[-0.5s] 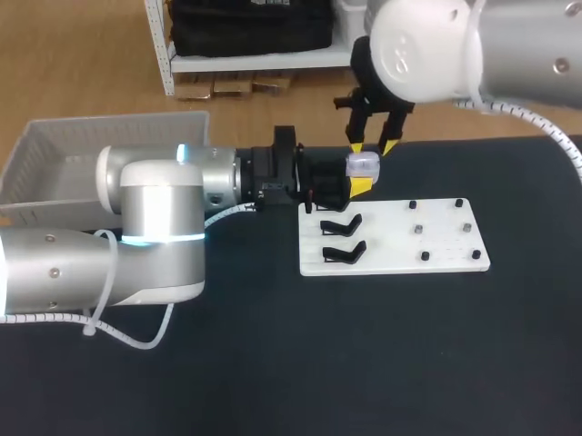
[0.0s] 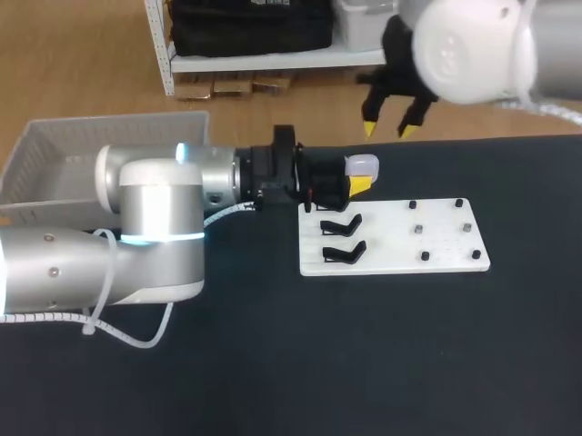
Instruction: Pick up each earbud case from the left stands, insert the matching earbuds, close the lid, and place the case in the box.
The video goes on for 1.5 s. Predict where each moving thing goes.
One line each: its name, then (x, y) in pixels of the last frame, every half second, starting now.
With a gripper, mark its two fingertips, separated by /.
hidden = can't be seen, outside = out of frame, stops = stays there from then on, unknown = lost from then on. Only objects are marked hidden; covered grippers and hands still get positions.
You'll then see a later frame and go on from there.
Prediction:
pale lavender earbud case: (362, 169) (316, 148) (227, 145) (155, 142)
robot's left gripper: (367, 170)/(369, 180) (320, 147)/(323, 157) (229, 125)/(231, 135) (144, 147)/(148, 155)
robot's right gripper: (374, 134)/(401, 137) (396, 131)/(449, 146) stops

